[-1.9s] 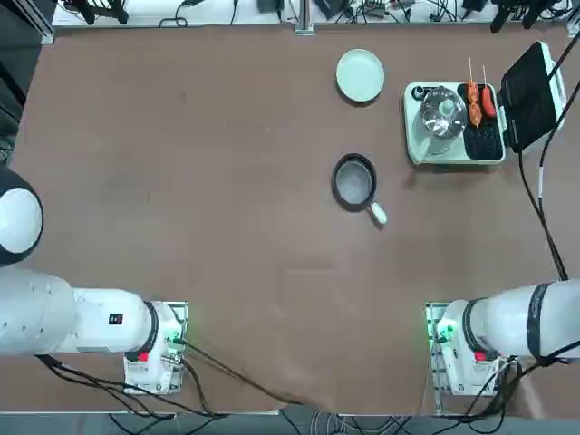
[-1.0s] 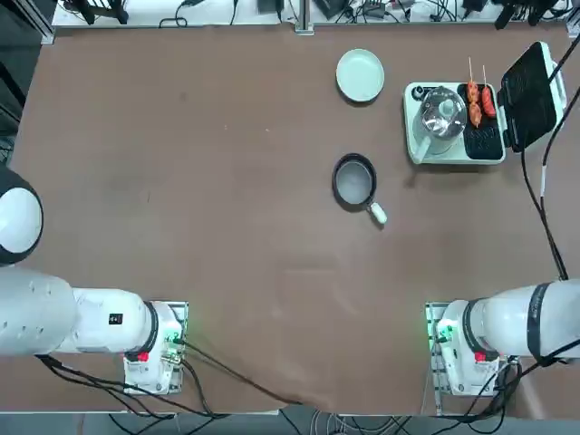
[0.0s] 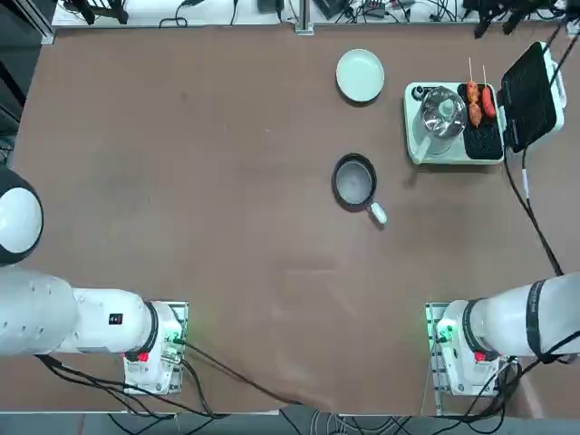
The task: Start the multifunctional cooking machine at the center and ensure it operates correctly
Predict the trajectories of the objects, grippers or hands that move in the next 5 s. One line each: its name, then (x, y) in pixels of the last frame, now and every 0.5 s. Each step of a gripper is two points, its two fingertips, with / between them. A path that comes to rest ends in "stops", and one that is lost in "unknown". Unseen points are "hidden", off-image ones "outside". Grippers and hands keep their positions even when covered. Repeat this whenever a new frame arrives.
right gripper: (477, 37)/(507, 33) (460, 47)/(488, 42) (439, 57)/(464, 51) (423, 69)/(445, 60) (419, 76)/(439, 65) (417, 81)/(435, 69) (416, 86)/(431, 73) (416, 89)/(428, 77) (416, 91)/(425, 81) (416, 94)/(422, 86) (416, 96)/(420, 89)

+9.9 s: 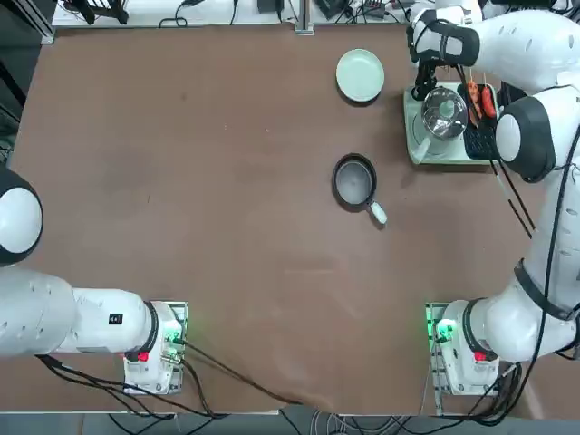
right gripper: (420, 95)/(415, 92) (421, 95)/(415, 92) (421, 94)/(414, 92) (422, 94)/(414, 91) (422, 94)/(413, 86) (422, 94)/(413, 73) (428, 86)/(424, 61) (439, 65)/(440, 44) (450, 48)/(456, 31) (461, 39)/(477, 26) (471, 30)/(498, 22)

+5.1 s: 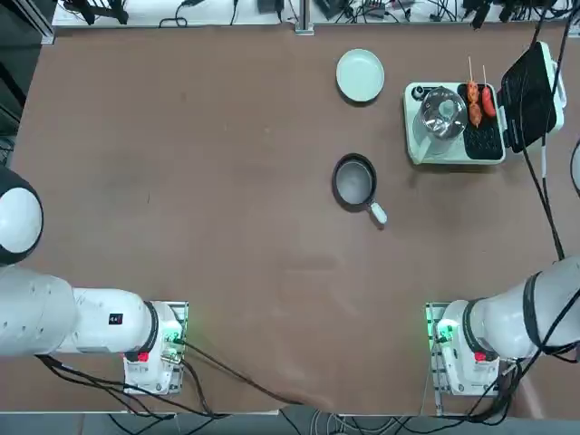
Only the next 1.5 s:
right gripper: (474, 28)/(503, 21) (471, 21)/(499, 17) (467, 14)/(496, 13) (466, 11)/(494, 11)

